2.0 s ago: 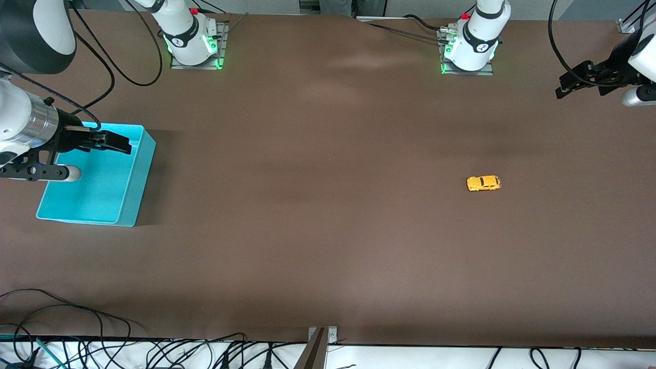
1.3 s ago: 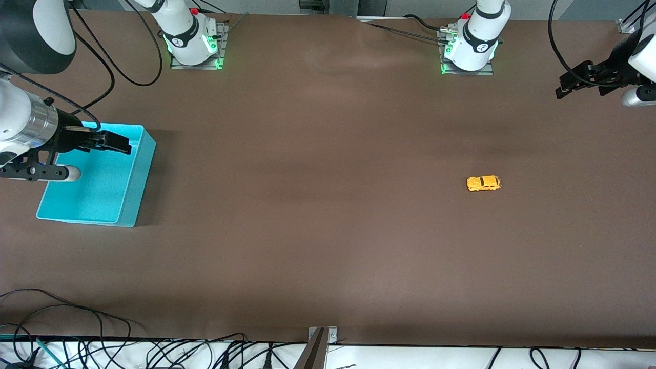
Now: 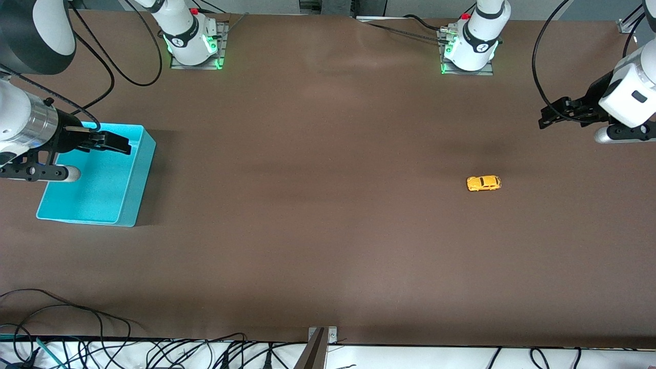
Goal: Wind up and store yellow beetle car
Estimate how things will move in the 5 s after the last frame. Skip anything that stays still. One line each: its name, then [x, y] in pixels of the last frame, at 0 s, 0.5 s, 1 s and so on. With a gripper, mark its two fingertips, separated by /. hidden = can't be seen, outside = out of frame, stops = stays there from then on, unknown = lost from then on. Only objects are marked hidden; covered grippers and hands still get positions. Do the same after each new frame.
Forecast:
robot's left gripper: [542, 123]/[579, 122] [528, 125]/[563, 123] [509, 151]/[541, 149] [489, 172]/[518, 171] [478, 166]/[506, 171] [484, 157]/[503, 178] [492, 169]/[497, 194] [483, 172]/[486, 196] [485, 176]/[488, 194] stops

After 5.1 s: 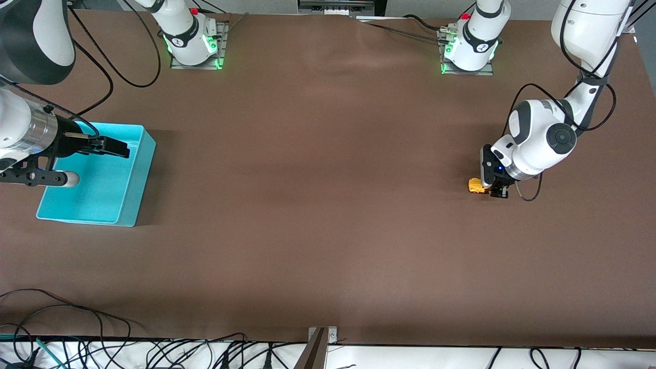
yellow beetle toy car: [485, 187] [503, 188] [522, 190] [522, 190] [492, 187] [400, 183] [276, 178] [165, 176] stops
robot's left gripper: [488, 180]/[488, 192] [502, 181]/[503, 193] [525, 183]/[527, 195] [537, 184]/[538, 196] [535, 181]/[537, 204] [547, 187]/[551, 212] [571, 186]/[579, 213] [594, 165]/[607, 194] [608, 144]/[632, 176] [609, 104]/[649, 130] [556, 92]/[600, 99]
robot's right gripper: [90, 151]/[126, 154] [91, 151]/[127, 154] [91, 152]/[127, 154] [91, 152]/[127, 154] [92, 152]/[128, 155] [92, 152]/[128, 155] [92, 152]/[128, 155] [98, 152]/[134, 151] [123, 160]/[153, 145] [150, 178]/[166, 152] [170, 181]/[174, 154]

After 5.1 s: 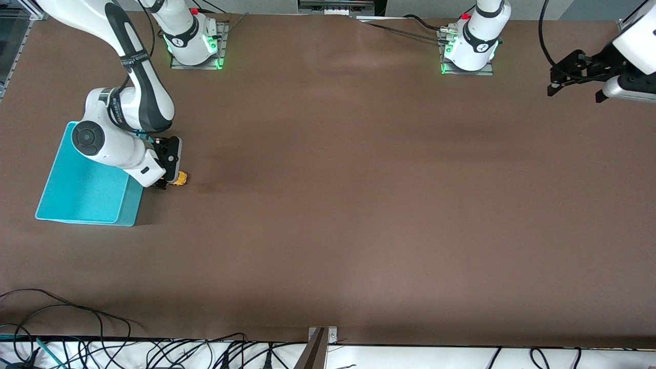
yellow beetle toy car: [170, 177] [170, 177] [170, 177] [170, 177] [170, 177] [141, 174] [113, 170] [86, 167] [97, 169] [103, 171] [107, 172]
robot's right gripper: [170, 180]/[174, 153] [169, 184]/[171, 158] [168, 187]/[170, 161] [167, 187]/[169, 163] [169, 183]/[169, 171] [161, 185]/[163, 173] [138, 179]/[140, 166] [78, 173]/[84, 160] [91, 174]/[97, 163] [100, 176]/[105, 165] [102, 177]/[108, 166]

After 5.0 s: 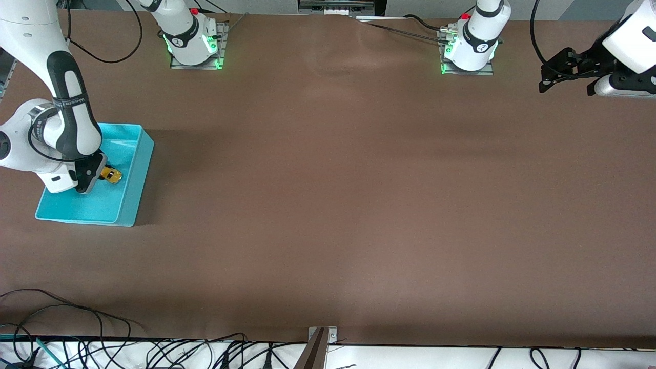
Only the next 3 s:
robot's right gripper: [102, 177]/[108, 166] [100, 191]/[111, 170] [73, 196]/[91, 171] [84, 187]/[117, 171] [102, 167]/[138, 162] stops

